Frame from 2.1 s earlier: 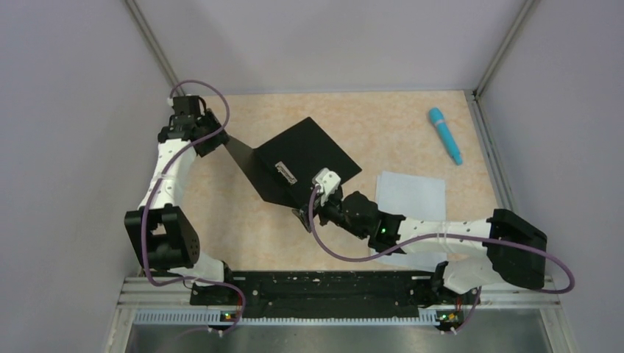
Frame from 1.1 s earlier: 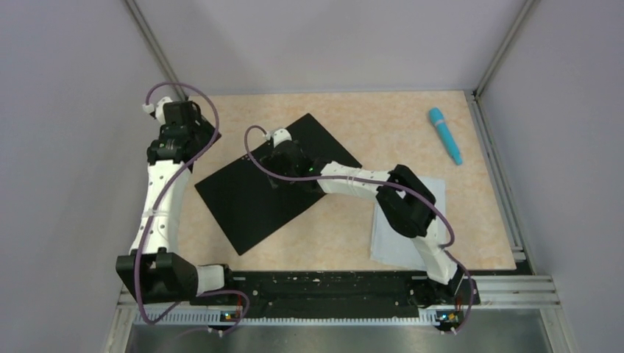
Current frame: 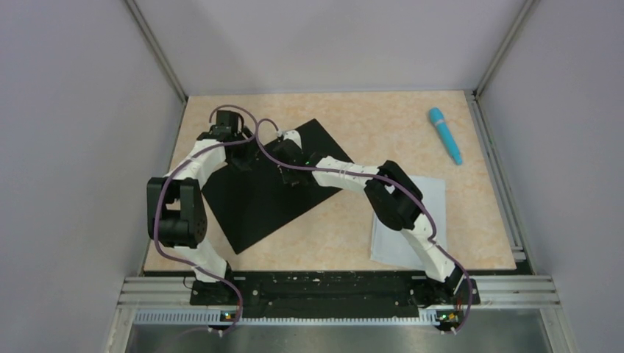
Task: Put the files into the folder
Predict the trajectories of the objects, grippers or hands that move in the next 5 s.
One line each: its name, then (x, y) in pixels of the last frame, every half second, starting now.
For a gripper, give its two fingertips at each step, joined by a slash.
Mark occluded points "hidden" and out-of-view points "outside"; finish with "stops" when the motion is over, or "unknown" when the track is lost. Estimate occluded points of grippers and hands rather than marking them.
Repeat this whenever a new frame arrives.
black folder: (277, 184) (278, 190) (288, 202) (289, 203) (290, 204) (290, 204) (290, 204) (295, 209) (301, 215) stops
left gripper: (258, 151)/(243, 171) (263, 154)/(246, 172) (275, 172)/(253, 191) (272, 181)/(247, 200) (268, 182)/(243, 203) (262, 183)/(239, 203) (262, 185)/(239, 204) (268, 189)/(246, 206) (279, 196)/(253, 214) stops
right gripper: (277, 166)/(288, 184) (283, 175)/(292, 194) (291, 187)/(297, 208) (294, 191)/(301, 213) (289, 189)/(296, 210) (279, 188)/(288, 206) (283, 193)/(292, 213) (291, 198)/(299, 218) (300, 203)/(308, 223) stops

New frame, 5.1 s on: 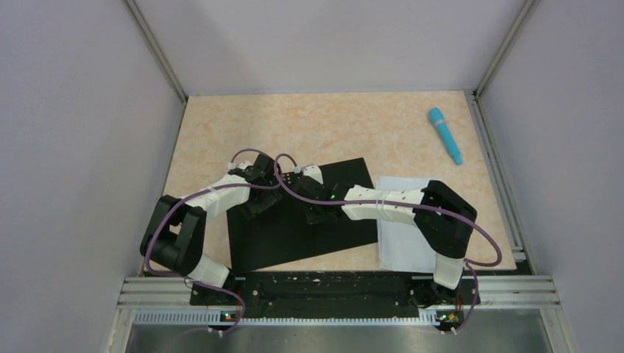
left gripper: (282, 199)/(253, 216) (281, 199)/(253, 216) (279, 199)/(253, 216) (274, 199)/(251, 215) (271, 197)/(250, 214) (271, 197)/(250, 214) (272, 196)/(249, 212) (277, 189)/(248, 206) (278, 175)/(250, 191) (278, 168)/(247, 183) (277, 170)/(246, 183)
right gripper: (302, 204)/(309, 224) (303, 206)/(311, 226) (302, 208)/(311, 228) (300, 212)/(309, 231) (301, 213)/(310, 233) (301, 212)/(310, 231) (302, 209)/(312, 228) (306, 199)/(322, 215) (316, 193)/(328, 210) (305, 201)/(315, 221) (296, 185)/(305, 203)

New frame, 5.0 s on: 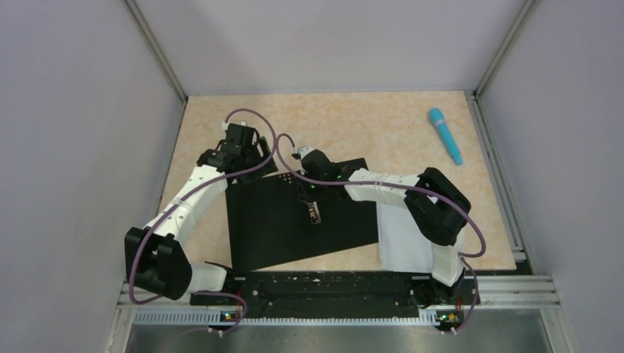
black folder: (301, 215) (301, 215) (301, 215) (301, 215) (301, 215) (300, 213) (293, 207) (277, 205) stops
left gripper: (277, 170)/(246, 183) (276, 170)/(246, 181) (289, 177)/(259, 188) (326, 190)/(296, 195) (329, 195)/(306, 198) (326, 196)/(304, 198) (317, 191)/(294, 194) (300, 188)/(276, 191) (329, 170)/(302, 174) (364, 190)/(334, 191) (384, 211)/(354, 211)
right gripper: (296, 185)/(305, 203) (294, 178)/(302, 197) (290, 168)/(297, 186) (347, 137)/(343, 167) (362, 151)/(358, 182) (366, 157)/(363, 188) (371, 159)/(368, 189) (377, 158)/(372, 188) (412, 174)/(420, 192) (432, 186)/(446, 200) (436, 191)/(449, 207)

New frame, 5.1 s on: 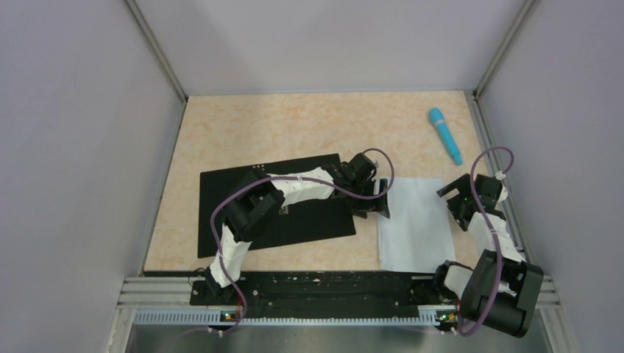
stack of white paper sheets: (414, 224) (414, 224) (414, 224) (414, 224) (408, 219) (395, 208) (379, 195) (361, 169) (361, 145) (358, 131) (349, 144)
left gripper: (389, 216)/(359, 216) (395, 220)/(364, 224) (399, 236)/(368, 242) (402, 243)/(372, 251) (395, 237)/(371, 243) (380, 218)/(364, 220) (363, 198)/(355, 197) (353, 168)/(347, 168) (357, 143)/(353, 145) (356, 131)/(352, 134) (341, 151)/(337, 154)
right gripper: (437, 192)/(450, 209) (435, 188)/(448, 205) (434, 186)/(448, 203) (433, 186)/(447, 202) (426, 186)/(442, 202) (415, 185)/(432, 202) (402, 182)/(421, 200) (391, 164)/(406, 181) (391, 151)/(400, 169) (389, 140)/(393, 158) (387, 138)/(390, 154)

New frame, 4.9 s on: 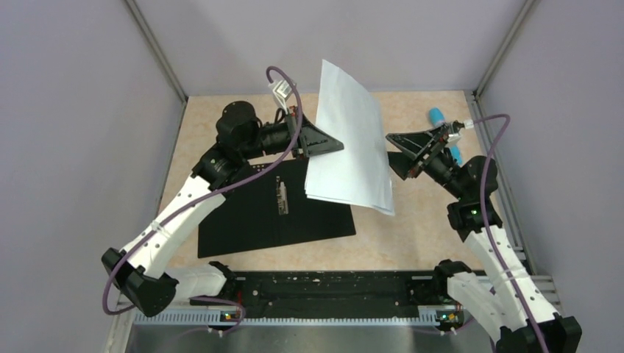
stack of white paper sheets: (349, 141) (349, 153) (352, 145) (353, 133) (357, 123) (364, 124) (368, 130) (367, 127) (362, 131) (351, 146) (342, 158)
left gripper: (344, 146)/(340, 149) (331, 166)/(328, 169) (334, 162)/(331, 165) (332, 160)/(329, 162) (330, 157)/(326, 160) (328, 150)/(324, 154) (328, 146)/(324, 150) (335, 149)/(331, 152) (338, 140)/(335, 144) (341, 145)/(337, 149) (332, 155)/(329, 159)
right gripper: (386, 136)/(388, 153) (389, 143)/(396, 157) (378, 143)/(386, 145) (377, 140)/(390, 128) (379, 139)/(407, 120) (377, 143)/(409, 125) (373, 145)/(398, 131) (373, 135)/(384, 131) (371, 138)/(376, 136) (362, 147)/(366, 145) (353, 157)/(356, 154)

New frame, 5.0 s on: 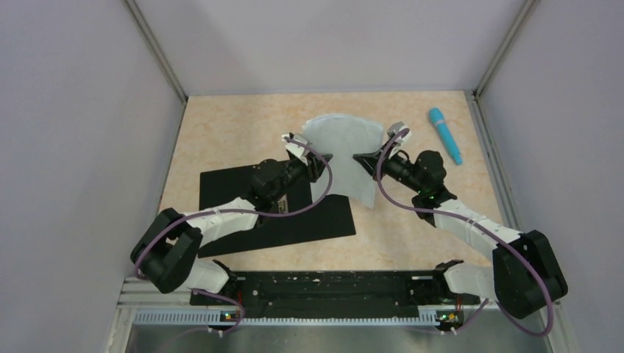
stack of white paper sheets: (342, 158) (345, 164) (349, 167) (351, 168) (352, 161) (344, 148) (339, 146) (337, 148) (336, 150) (331, 167) (330, 160)
left gripper: (332, 155)/(330, 159) (332, 160)/(329, 164) (335, 164)/(331, 168) (336, 164)/(332, 168) (335, 157)/(331, 161) (323, 149)/(320, 152) (317, 148)/(314, 151) (315, 147)/(312, 150) (314, 146)/(311, 149) (313, 161)/(309, 163) (313, 157)/(309, 159)
right gripper: (353, 157)/(356, 154) (353, 162)/(357, 160) (353, 169)/(357, 167) (354, 172)/(358, 170) (353, 165)/(357, 162) (350, 153)/(355, 150) (356, 151)/(369, 144) (352, 150)/(362, 145) (344, 149)/(349, 146) (333, 162)/(337, 159) (336, 157)/(340, 154)

